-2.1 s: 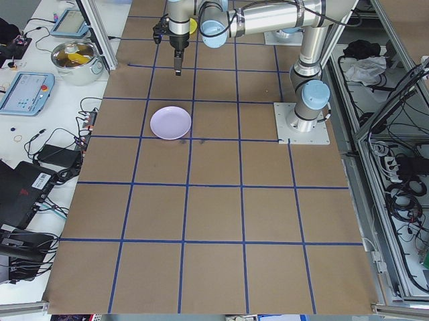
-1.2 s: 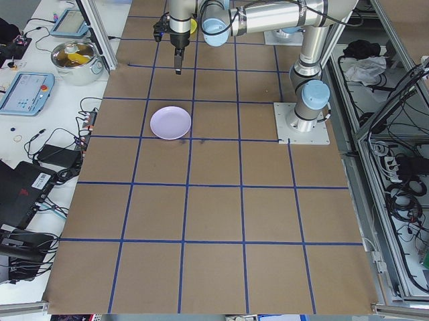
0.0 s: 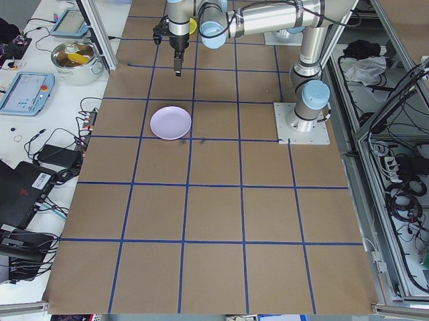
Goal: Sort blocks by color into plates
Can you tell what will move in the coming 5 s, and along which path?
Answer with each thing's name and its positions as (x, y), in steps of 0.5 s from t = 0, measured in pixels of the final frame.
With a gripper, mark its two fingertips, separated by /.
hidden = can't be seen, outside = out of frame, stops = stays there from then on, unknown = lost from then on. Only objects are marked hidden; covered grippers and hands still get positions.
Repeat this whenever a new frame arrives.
left gripper: (178, 76)/(178, 72) (178, 77)/(178, 73) (178, 78)/(178, 74) (178, 78)/(178, 74) (183, 78)/(183, 74) (188, 78)/(188, 74) (199, 75)/(199, 71) (206, 74)/(206, 70) (208, 76)/(208, 71) (209, 79)/(209, 75) (207, 80)/(208, 75)

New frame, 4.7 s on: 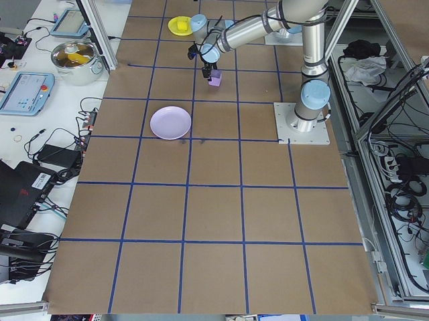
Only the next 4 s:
purple block: (215, 78) (210, 76) (205, 75) (199, 74) (186, 88) (174, 103) (163, 115) (161, 121) (160, 125)
left gripper: (210, 81)/(210, 76) (205, 79)/(205, 74) (201, 77)/(201, 72) (195, 76)/(196, 71) (183, 91)/(184, 86) (170, 105)/(171, 100) (161, 115)/(162, 110) (168, 102)/(169, 97) (174, 92)/(174, 87)

